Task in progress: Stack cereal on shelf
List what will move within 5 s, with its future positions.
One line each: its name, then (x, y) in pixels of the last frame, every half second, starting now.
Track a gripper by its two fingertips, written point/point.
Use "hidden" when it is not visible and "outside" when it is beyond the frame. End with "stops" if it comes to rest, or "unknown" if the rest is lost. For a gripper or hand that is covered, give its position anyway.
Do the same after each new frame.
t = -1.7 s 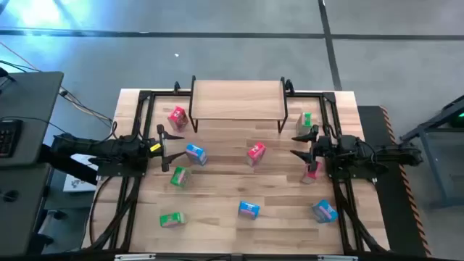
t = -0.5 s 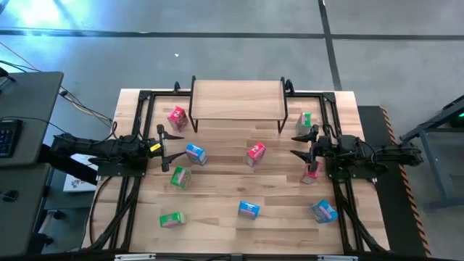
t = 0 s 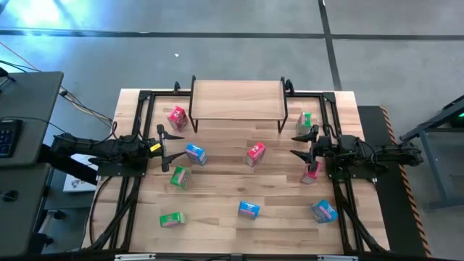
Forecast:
robot's right gripper: (290, 150)/(291, 139) (290, 150)/(291, 139) (290, 150)/(291, 139) (290, 150)/(291, 139) (290, 150)/(291, 139) (291, 149)/(291, 139) (296, 144)/(294, 135) (305, 129)/(303, 122) (305, 121)/(306, 116) (310, 109)/(316, 108) (310, 103)/(318, 103)

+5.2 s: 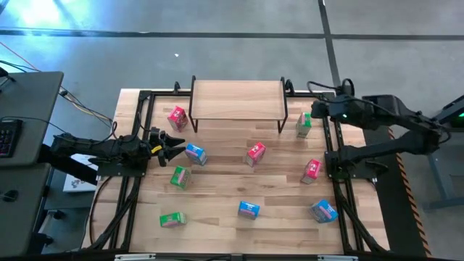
green cereal box: (304, 124) (304, 124) (304, 124) (304, 124) (304, 124) (303, 125) (302, 123) (305, 103) (307, 79) (302, 60) (290, 55)
robot's right gripper: (311, 106)/(321, 107) (307, 111)/(319, 112) (302, 116)/(313, 117) (301, 122)/(311, 122) (302, 121)/(312, 121) (301, 124)/(309, 124) (301, 123)/(307, 123) (305, 105)/(311, 105) (309, 81)/(316, 80) (304, 63)/(310, 60) (294, 60)/(299, 54)

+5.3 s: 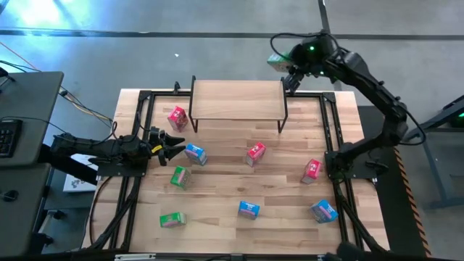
green cereal box: (281, 62) (277, 75) (275, 85) stops
robot's right gripper: (286, 68)/(290, 62) (282, 81)/(285, 74) (282, 88)/(284, 82) (280, 91)/(281, 84) (280, 94)/(281, 87) (280, 93)/(280, 86) (279, 94)/(279, 83) (277, 88)/(278, 76) (279, 85)/(282, 73) (286, 79)/(293, 69) (296, 86)/(306, 80)

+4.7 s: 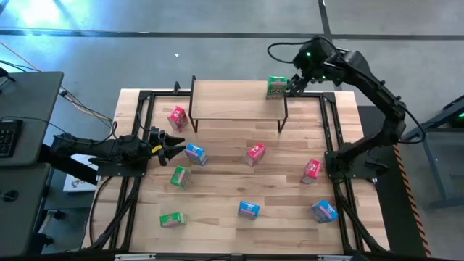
robot's right gripper: (293, 79)/(302, 70) (295, 89)/(306, 84) (289, 89)/(301, 88) (286, 85)/(297, 84) (284, 84)/(295, 83) (281, 85)/(292, 85) (289, 79)/(301, 78) (284, 94)/(296, 92) (273, 101)/(285, 101) (272, 99)/(284, 99) (272, 95)/(283, 96)

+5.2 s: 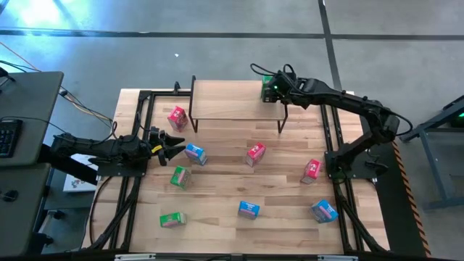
robot's left gripper: (185, 141)/(186, 148) (185, 141)/(186, 148) (185, 141)/(186, 148) (183, 136)/(182, 145) (174, 129)/(176, 139) (168, 119)/(174, 126) (168, 112)/(178, 118) (165, 107)/(175, 111) (167, 109)/(177, 113) (168, 111)/(178, 116) (169, 113)/(179, 118)
robot's right gripper: (272, 94)/(283, 95) (271, 93)/(282, 94) (271, 95)/(282, 95) (266, 94)/(277, 94) (264, 82)/(276, 80) (264, 74)/(276, 72) (263, 78)/(275, 74) stops

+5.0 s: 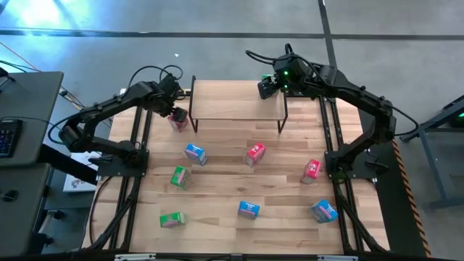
pink cereal box: (178, 119) (178, 119) (178, 122) (171, 113) (166, 96) (166, 75) (178, 67) (194, 68) (205, 75) (206, 81) (206, 82)
robot's left gripper: (169, 113)/(179, 118) (171, 115)/(179, 119) (172, 118)/(177, 121) (165, 116)/(170, 119) (156, 96)/(162, 99) (154, 76)/(160, 81) (168, 66)/(173, 72) (186, 65)/(189, 72) (199, 72)/(202, 79) (199, 78)/(200, 85) (199, 78)/(200, 85)

